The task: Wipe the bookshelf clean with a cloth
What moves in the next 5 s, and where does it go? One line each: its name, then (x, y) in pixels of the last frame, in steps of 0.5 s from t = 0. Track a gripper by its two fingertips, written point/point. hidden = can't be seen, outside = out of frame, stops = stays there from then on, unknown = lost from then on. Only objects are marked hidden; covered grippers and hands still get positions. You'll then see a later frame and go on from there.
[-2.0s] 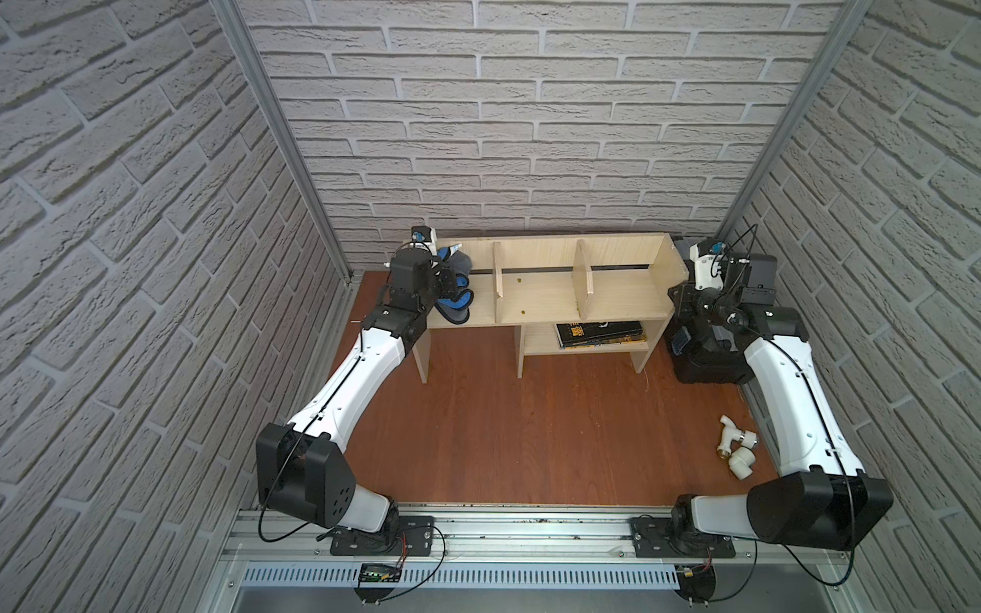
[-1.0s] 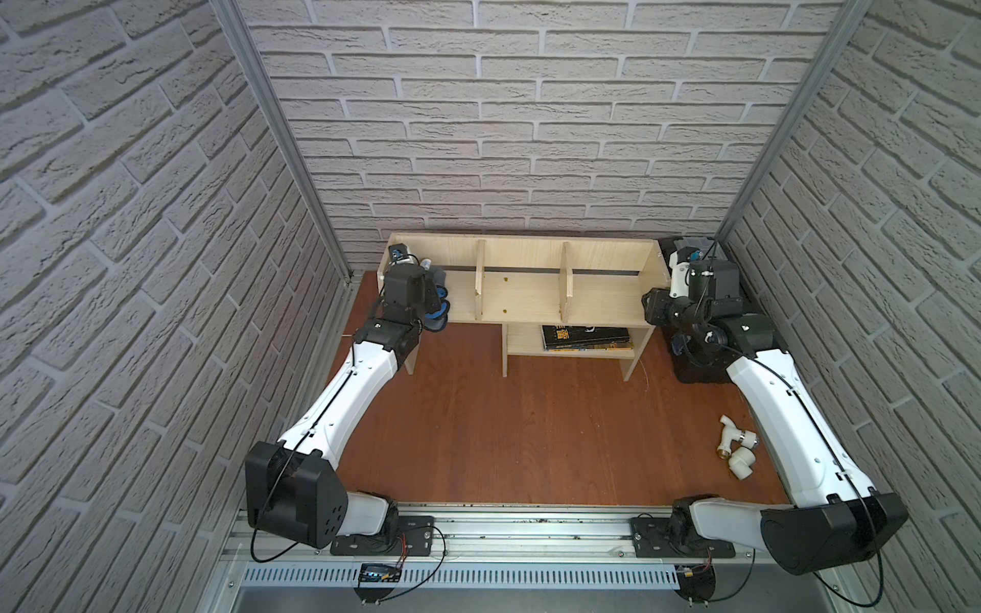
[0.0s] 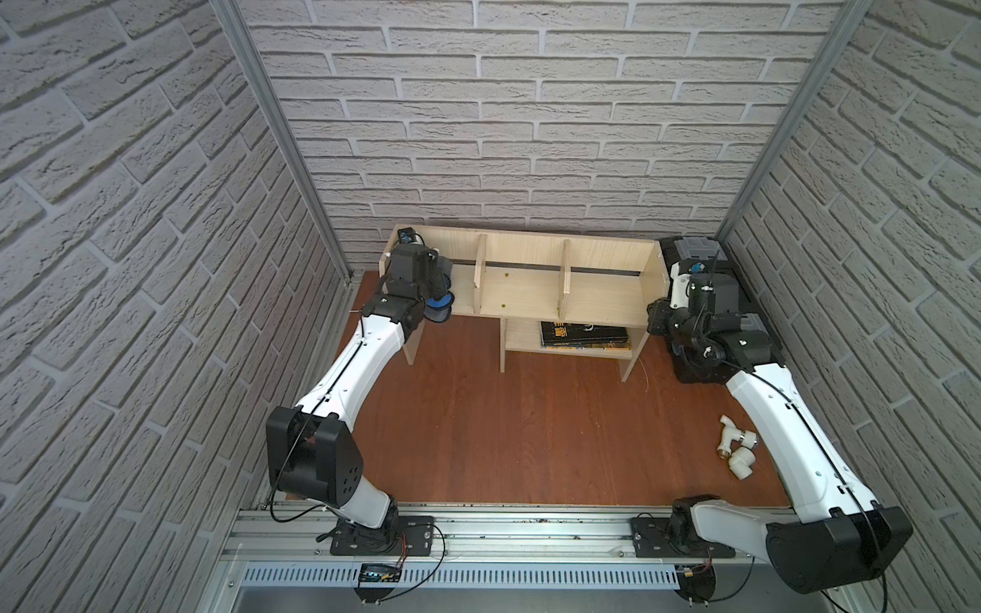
grey and blue cloth: (435, 290) (437, 301) (420, 269) (418, 252) (463, 280) (435, 289) (435, 287) (471, 258) (518, 266) (528, 279) (538, 285)
robot's left gripper: (427, 273)/(431, 272) (424, 286)/(428, 285) (407, 241)/(411, 240) (401, 233)/(405, 232) (457, 270)/(461, 270) (432, 284)/(436, 283) (437, 289)/(441, 288) (461, 244)/(466, 243) (513, 253)/(517, 254) (520, 265)/(524, 265) (540, 278)/(544, 279)

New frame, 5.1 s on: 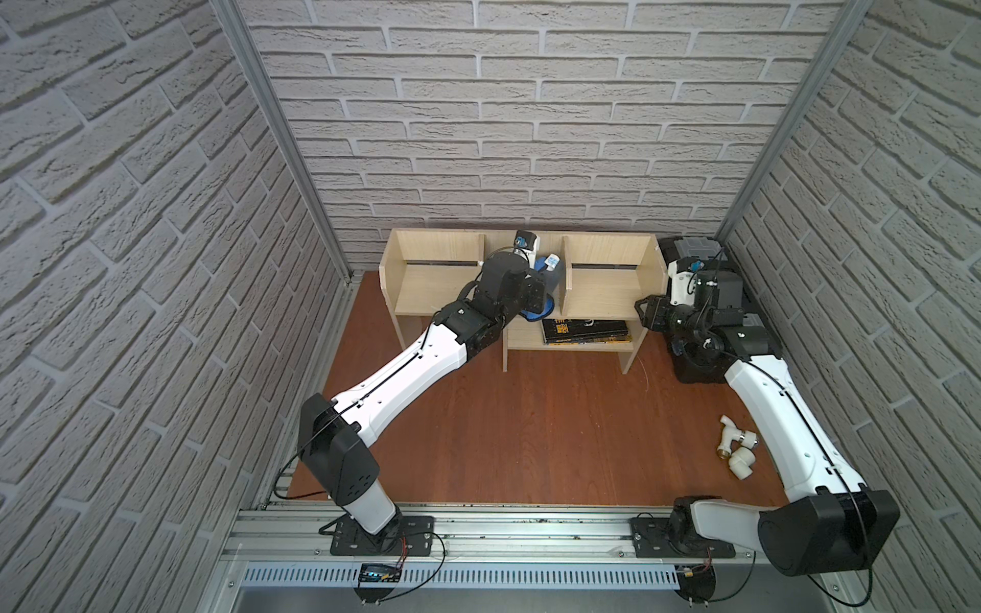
grey and blue cloth: (540, 287) (530, 293) (532, 291) (539, 285) (550, 275) (562, 293) (566, 303) (570, 313) (575, 319) (586, 316) (601, 288)
robot's left gripper: (537, 275)/(541, 275) (527, 281)/(531, 282) (528, 283)/(532, 284) (534, 276)/(538, 277) (539, 260)/(541, 260) (552, 279)/(552, 280) (561, 294)/(560, 295) (561, 300)/(561, 302) (568, 311)/(569, 313) (552, 297)/(575, 317) (373, 260)/(417, 250)
robot's right gripper: (634, 302)/(653, 305) (631, 313)/(656, 316) (651, 301)/(655, 302) (637, 297)/(671, 298) (605, 303)/(621, 298) (592, 320)/(584, 304) (598, 327)/(598, 311) (574, 340)/(565, 320) (572, 339)/(568, 324) (588, 323)/(588, 322) (614, 281)/(616, 281)

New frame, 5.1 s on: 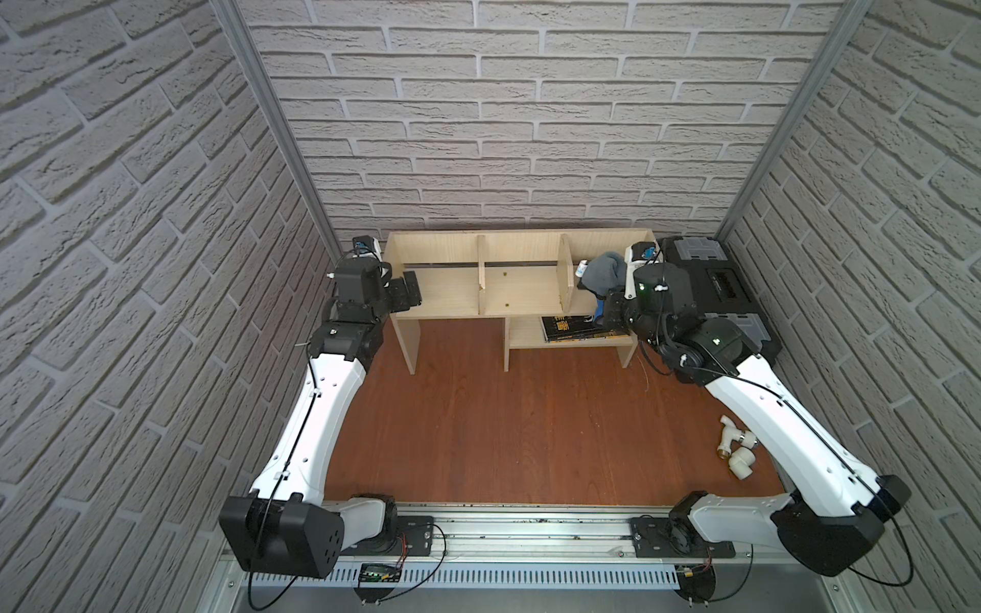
grey and blue cloth: (605, 280) (599, 289) (605, 285) (606, 281) (601, 268) (624, 268) (616, 290) (617, 290) (618, 291) (582, 273) (539, 257)
robot's left gripper: (373, 285)/(413, 274) (384, 284)/(413, 274) (395, 279)/(408, 275) stops
robot's right gripper: (611, 289)/(614, 289) (593, 297)/(595, 297) (619, 288)/(621, 288) (601, 289)/(603, 290) (596, 266)/(599, 266) (636, 274)/(639, 274) (611, 301)/(613, 301) (616, 261)/(619, 261) (619, 300)/(622, 300) (602, 275)/(605, 276) (533, 269)/(536, 269)

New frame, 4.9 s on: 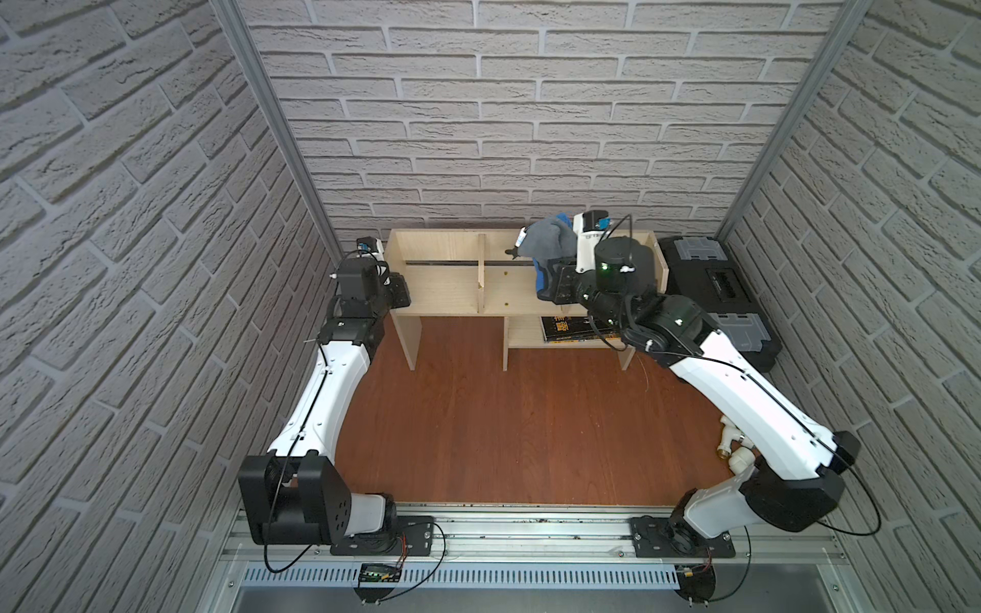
grey and blue cloth: (549, 250) (513, 276) (517, 286) (525, 285) (522, 288) (535, 276) (523, 273) (566, 249) (600, 277) (597, 283) (610, 282)
robot's right gripper: (551, 259)/(554, 259) (512, 281)/(514, 281) (526, 298)/(528, 298) (525, 289)/(527, 288) (509, 308)/(511, 308) (545, 281)/(547, 281) (511, 293)/(513, 293) (610, 234)/(613, 234) (605, 291)/(607, 291) (596, 297)/(598, 297) (611, 286)/(613, 286)

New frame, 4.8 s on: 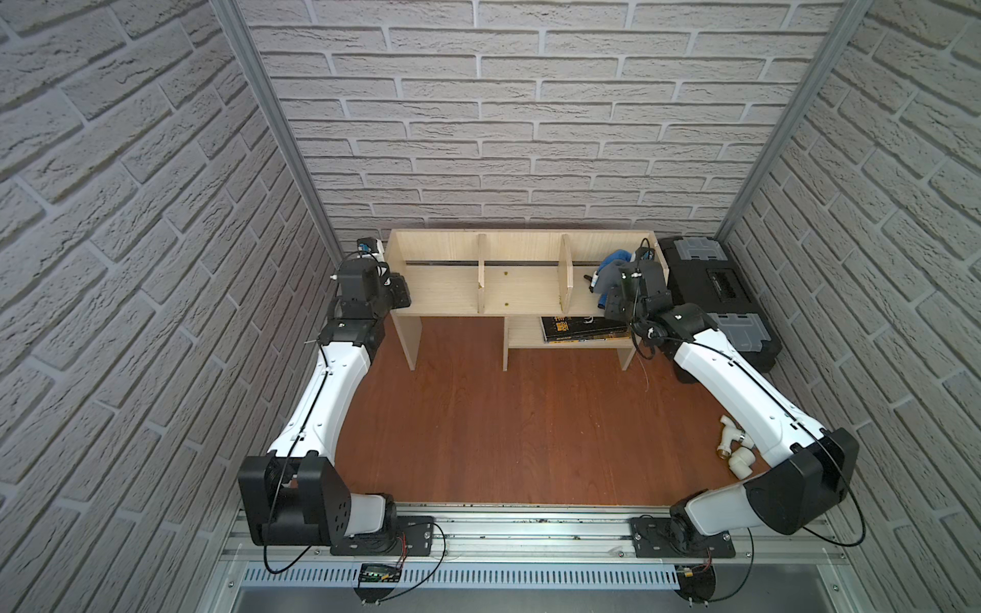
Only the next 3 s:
grey and blue cloth: (615, 279) (602, 288) (615, 342) (570, 425) stops
robot's left gripper: (396, 279)/(402, 277) (395, 279)/(402, 277) (384, 292)/(421, 280) (373, 329)/(413, 318) (363, 368)/(400, 359) (383, 365)/(418, 362) (382, 360)/(418, 356)
robot's right gripper: (620, 293)/(623, 293) (596, 292)/(599, 293) (620, 351)/(622, 350) (567, 420)/(602, 410) (666, 368)/(711, 382) (624, 358)/(661, 358) (622, 350)/(658, 349)

